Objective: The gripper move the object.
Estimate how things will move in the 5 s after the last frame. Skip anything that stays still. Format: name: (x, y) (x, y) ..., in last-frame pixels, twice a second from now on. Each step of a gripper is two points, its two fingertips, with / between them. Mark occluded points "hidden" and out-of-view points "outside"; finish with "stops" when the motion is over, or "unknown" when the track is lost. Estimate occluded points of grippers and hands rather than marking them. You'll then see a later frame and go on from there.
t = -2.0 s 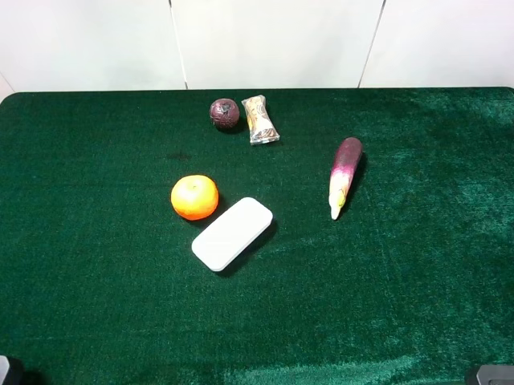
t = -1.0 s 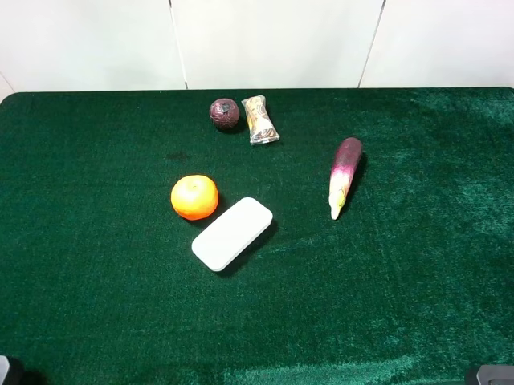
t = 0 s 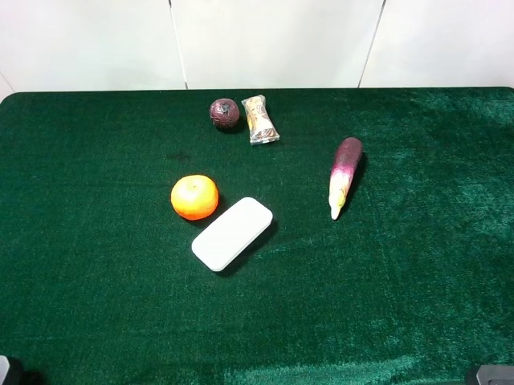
black robot gripper: outside (426, 76)/(460, 48) (322, 83)/(360, 50) (248, 115)/(286, 77) (206, 151)/(243, 112) (183, 179)/(219, 141) (180, 196)/(215, 158) (181, 210)/(215, 171) (182, 221)/(215, 181) (183, 222)/(215, 185) (184, 219)/(211, 187)

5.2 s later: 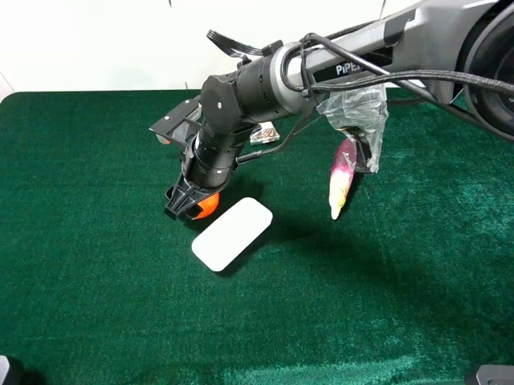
orange mandarin: (195, 197) (196, 191) (196, 185) (203, 175) (226, 161) (268, 135) (319, 112) (369, 96) (408, 103) (410, 135) (408, 144)
black robot gripper: (184, 218)/(210, 188) (183, 213)/(210, 182) (183, 207)/(210, 175) (187, 197)/(218, 165) (205, 182)/(241, 153) (243, 155)/(287, 129) (292, 130)/(340, 109) (341, 111)/(393, 94) (378, 115)/(434, 105) (382, 145)/(434, 138) (381, 153)/(432, 148)

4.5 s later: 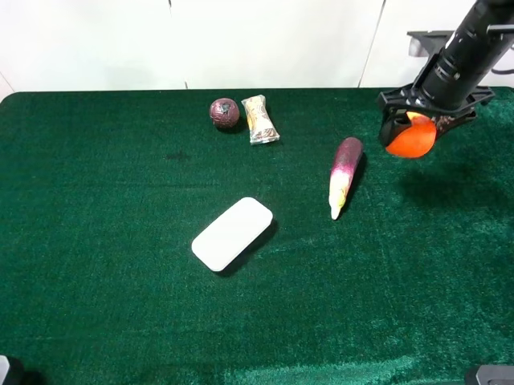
orange mandarin: (410, 135) (408, 144) (406, 153) (404, 162) (402, 169) (400, 176) (398, 182) stops
black robot gripper: (382, 144)/(434, 138) (381, 153)/(432, 147) (380, 161)/(429, 157) (378, 169)/(427, 166) (375, 172)/(426, 170) (372, 174)/(424, 173) (368, 176)/(422, 175) (391, 150)/(451, 152) (451, 136)/(498, 141) outside outside

